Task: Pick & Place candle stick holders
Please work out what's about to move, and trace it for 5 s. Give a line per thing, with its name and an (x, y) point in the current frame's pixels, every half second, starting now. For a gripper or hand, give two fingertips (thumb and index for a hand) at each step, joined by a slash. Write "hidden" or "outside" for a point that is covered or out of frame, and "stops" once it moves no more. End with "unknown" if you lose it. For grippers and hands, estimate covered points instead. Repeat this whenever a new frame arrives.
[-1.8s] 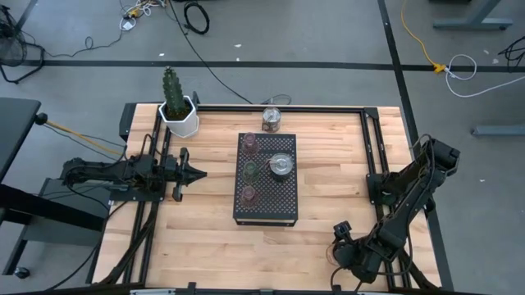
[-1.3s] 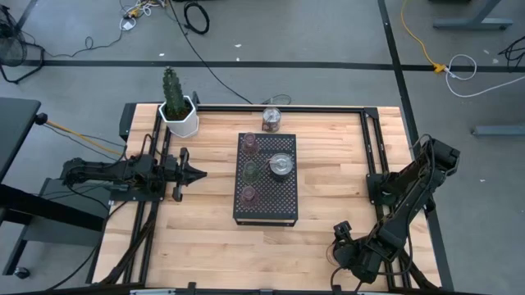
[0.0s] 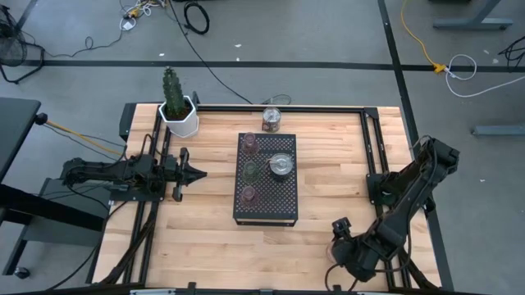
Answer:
glass candle holder with orange leaves: (338, 252) (331, 250) (318, 241) (305, 232) (293, 225) (297, 226) (289, 208) (279, 194) stops
robot's right gripper: (344, 265)/(333, 242) (338, 265)/(327, 241) (326, 252)/(317, 228) (304, 242)/(298, 217) (289, 230)/(290, 207) (295, 234)/(294, 210) (290, 217)/(287, 192) (276, 199)/(277, 176) (275, 199)/(277, 176) (276, 199)/(277, 176) (278, 203)/(278, 179)

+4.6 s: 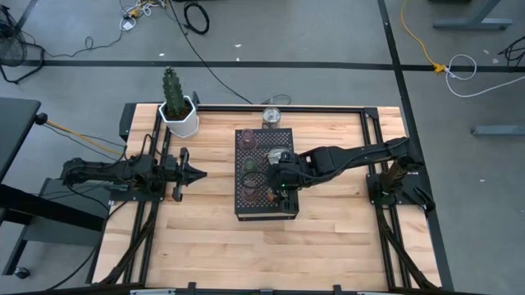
robot's right gripper: (276, 199)/(277, 176) (278, 203)/(278, 179) (278, 201)/(278, 177) (284, 195)/(284, 169) (298, 192)/(299, 168) (309, 191)/(311, 175) (305, 195)/(306, 183) (301, 202)/(301, 195) (301, 200)/(301, 199) (296, 201)/(296, 201) (294, 205)/(294, 204)

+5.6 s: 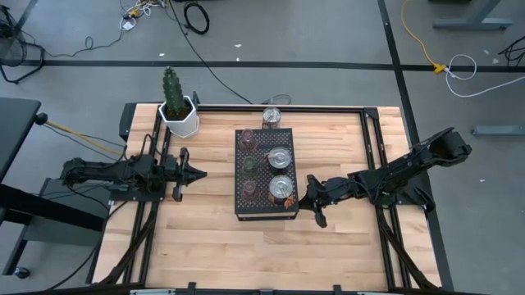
robot's right gripper: (293, 208)/(293, 208) (295, 212)/(295, 212) (295, 207)/(295, 207) (304, 201)/(304, 201) (306, 183)/(306, 183) (305, 159)/(305, 159) (306, 126)/(306, 126) (300, 106)/(301, 105) (290, 94)/(291, 93) (300, 83)/(300, 82) (300, 72)/(301, 72)

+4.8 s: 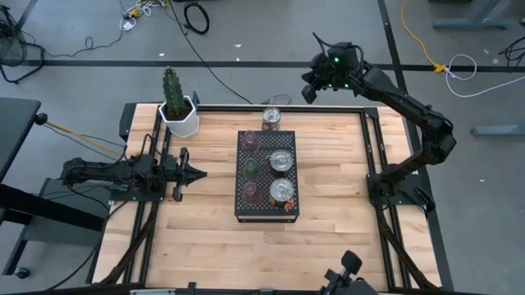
robot's right gripper: (301, 76)/(302, 76) (299, 65)/(300, 65) (293, 62)/(293, 62) (280, 74)/(282, 72) (271, 88)/(277, 81) (275, 94)/(284, 81) (276, 97)/(287, 83) (277, 100)/(288, 85) (277, 100)/(288, 86) (278, 99)/(290, 85) (274, 115)/(283, 101)

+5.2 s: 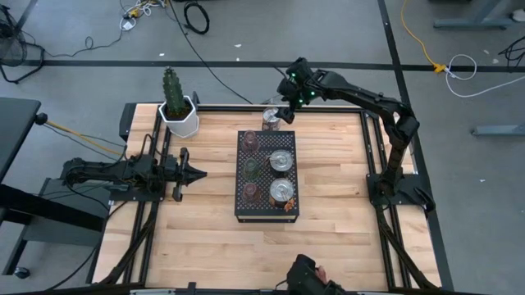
human hand: (307, 282)/(318, 267) (303, 283)/(313, 269) (302, 282)/(312, 266) (299, 282)/(308, 265) (297, 283)/(304, 264) (294, 284)/(299, 263) stops
robot's right gripper: (274, 115)/(281, 100) (272, 119)/(278, 103) (271, 119)/(278, 103) (270, 114)/(277, 99) (269, 120)/(276, 106) (266, 123)/(274, 109) (268, 121)/(275, 106) (267, 124)/(274, 109) (267, 119)/(275, 103) (267, 122)/(274, 106) (268, 125)/(274, 110)

